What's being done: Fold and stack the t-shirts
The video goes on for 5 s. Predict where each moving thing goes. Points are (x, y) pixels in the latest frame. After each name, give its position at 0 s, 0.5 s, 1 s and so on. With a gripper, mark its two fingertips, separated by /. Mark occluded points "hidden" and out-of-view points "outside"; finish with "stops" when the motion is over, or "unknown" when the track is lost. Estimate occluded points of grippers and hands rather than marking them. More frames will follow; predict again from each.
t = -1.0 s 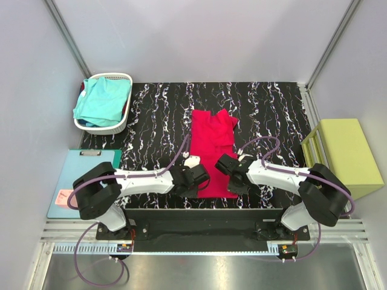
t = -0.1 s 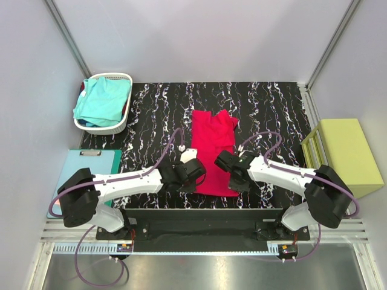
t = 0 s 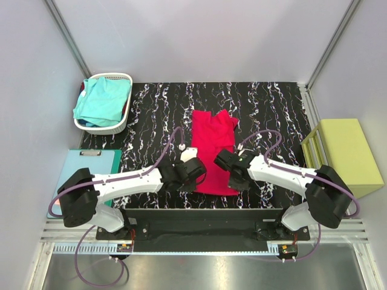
red t-shirt: (214, 153) (214, 148) (213, 141) (212, 136) (210, 132) (210, 127) (211, 125) (211, 124) (211, 124) (211, 126) (212, 147)
robot's left gripper: (192, 186)/(192, 186) (191, 173)/(191, 173) (192, 154)/(192, 154) (193, 133)/(193, 133) (190, 122)/(190, 122) (190, 109)/(190, 109) (186, 109)/(194, 108) (182, 113)/(193, 113) (189, 119)/(198, 119) (194, 128)/(201, 128) (195, 149)/(200, 149)
robot's right gripper: (238, 190)/(238, 190) (236, 179)/(236, 179) (238, 158)/(238, 158) (234, 137)/(234, 137) (233, 121)/(233, 121) (232, 109)/(232, 109) (228, 108)/(237, 109) (225, 119)/(238, 120) (219, 127)/(231, 128) (215, 132)/(225, 133) (217, 152)/(227, 153)

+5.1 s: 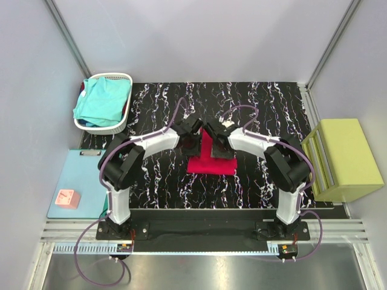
red t-shirt: (212, 152) (214, 168) stops
robot's left gripper: (194, 157)/(200, 157) (190, 167)/(199, 168) (199, 140)/(208, 141) (198, 156)/(204, 156) (201, 146)/(207, 146) (199, 143)/(205, 143) (196, 140)/(201, 140) (196, 153)/(201, 153) (196, 152)/(201, 152) (200, 145)/(205, 145) (199, 155)/(204, 155)
robot's right gripper: (217, 158)/(227, 160) (220, 170)/(233, 171) (221, 139)/(225, 139) (227, 150)/(227, 150) (238, 147)/(238, 147) (238, 149)/(238, 149) (235, 158)/(235, 158) (230, 160)/(230, 160) (227, 154)/(230, 155) (222, 152)/(224, 153) (228, 162)/(231, 163)

